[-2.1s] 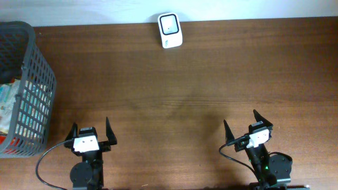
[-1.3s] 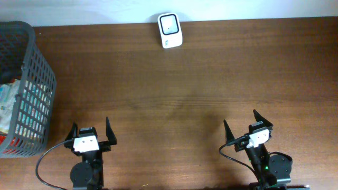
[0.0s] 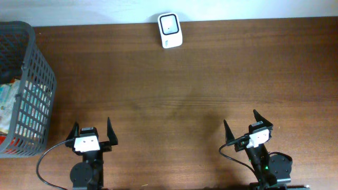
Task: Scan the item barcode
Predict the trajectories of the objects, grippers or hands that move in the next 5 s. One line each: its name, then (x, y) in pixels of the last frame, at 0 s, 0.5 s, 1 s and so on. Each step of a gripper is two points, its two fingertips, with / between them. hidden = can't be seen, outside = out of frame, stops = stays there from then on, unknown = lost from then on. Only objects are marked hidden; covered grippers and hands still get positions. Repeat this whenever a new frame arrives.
small teal tissue pack: (3, 93) (3, 93) (3, 93) (3, 93) (3, 93) hidden hidden hidden hidden (167, 99) (176, 107)
robot's left gripper: (78, 122)/(107, 118) (73, 102)/(107, 103) (71, 40)/(106, 42) outside outside/(8, 78) outside/(10, 83) outside/(12, 86) outside (134, 51)/(134, 51) (179, 97)/(182, 98) (94, 24)/(125, 25)

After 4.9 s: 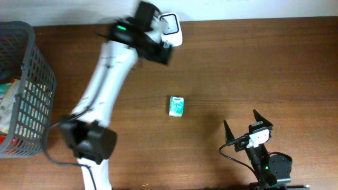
teal wipes packet: (3, 94) (3, 94) hidden hidden (135, 64) (165, 100) stops
robot's left gripper: (147, 51)/(172, 57) outside/(6, 60) (17, 118)/(37, 107) (16, 97)/(17, 97) (129, 66)/(130, 66) (159, 100)/(177, 103) (58, 24)/(93, 21) outside outside/(7, 76) outside/(21, 91) (7, 105)/(26, 101)

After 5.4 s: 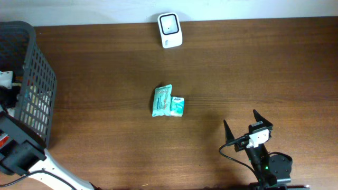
small teal tissue pack: (177, 107) (177, 107) (177, 107) (178, 107) (178, 107) (178, 107) (178, 107) (178, 107) (178, 107) (178, 107) (185, 108)
teal wipes packet: (162, 100) (162, 100) (162, 100) (164, 101) (164, 101) (164, 101) (164, 101) (164, 101) (164, 101) (164, 101) (172, 102)
white snack bag: (11, 107) (25, 76) (138, 90) (140, 106) (140, 106) (140, 106) (140, 106) (140, 106) (140, 106) (140, 106) (149, 106)
orange spaghetti packet: (12, 113) (12, 113) (12, 113) (12, 113) hidden hidden (12, 113) (11, 111) (4, 84) (35, 64) (84, 72)
robot's left gripper: (18, 103)/(18, 103) outside (141, 80)/(141, 80) (132, 100)/(154, 97) (54, 27)/(84, 19) outside (2, 115)/(29, 108) (14, 114)/(16, 114) outside (30, 44)/(33, 43) (111, 99)/(113, 99)

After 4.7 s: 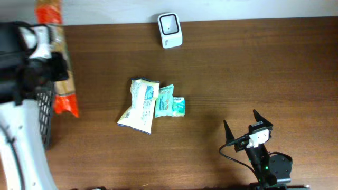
small teal tissue pack: (178, 107) (190, 108) (202, 110) stops
teal wipes packet: (164, 101) (176, 103) (189, 106) stops
white snack bag: (140, 106) (154, 106) (168, 107) stops
orange spaghetti packet: (58, 57) (101, 82) (144, 107) stops
white tube with gold cap: (40, 115) (40, 115) (40, 115) (40, 115) (40, 115) (35, 111) (11, 96) (40, 96) (83, 101) (126, 106) (125, 106)
robot's left gripper: (60, 62)/(62, 62) (117, 106)/(119, 106) (134, 105)/(152, 106) outside/(15, 35) outside/(25, 100) (31, 123)/(44, 116) (25, 111)/(25, 111) (63, 47)/(63, 47) (125, 100)/(125, 100) (122, 93)/(145, 93) outside/(9, 36)

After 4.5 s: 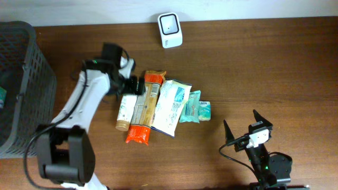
small teal tissue pack: (1, 97) (1, 97) (1, 97) (1, 97) hidden hidden hidden (113, 59) (165, 92) (203, 93) (213, 95)
robot's left gripper: (122, 93)/(145, 93) outside/(9, 36) outside/(8, 77) outside/(13, 87) outside/(13, 95) (3, 96)/(3, 96) outside (109, 55)/(109, 55) (165, 91)/(165, 91) (206, 94)/(206, 94) (211, 95)/(211, 95)

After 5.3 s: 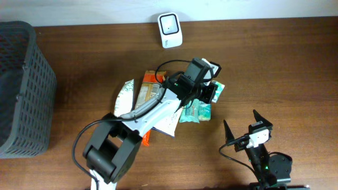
small teal tissue pack: (204, 111) (204, 111) (204, 111) (204, 111) (204, 111) (204, 111) (204, 111) (204, 111) (205, 108) (205, 105) (206, 102)
robot's left gripper: (215, 89)/(215, 89) (188, 81)/(207, 88) (77, 65)/(107, 65) (61, 66)/(91, 69) stops
robot's right gripper: (226, 121)/(252, 111) (226, 121)/(252, 111) (226, 121)/(252, 111) (226, 121)/(252, 111) (227, 118)/(254, 109) (221, 110)/(246, 97) (207, 106)/(223, 107) (203, 114)/(212, 117) (218, 121)/(218, 121) (222, 117)/(223, 117) (204, 113)/(204, 113)

